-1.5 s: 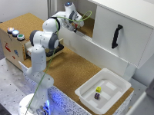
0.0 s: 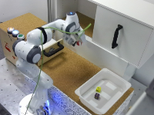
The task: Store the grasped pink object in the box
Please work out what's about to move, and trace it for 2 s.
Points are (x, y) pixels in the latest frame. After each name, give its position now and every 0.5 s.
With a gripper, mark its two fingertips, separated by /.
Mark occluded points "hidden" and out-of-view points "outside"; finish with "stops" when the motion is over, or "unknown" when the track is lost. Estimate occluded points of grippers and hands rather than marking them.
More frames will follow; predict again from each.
gripper: (80, 42)/(78, 40) (90, 55)/(89, 52) (100, 73)/(100, 70) (108, 88)/(108, 85) (111, 94)/(111, 91)

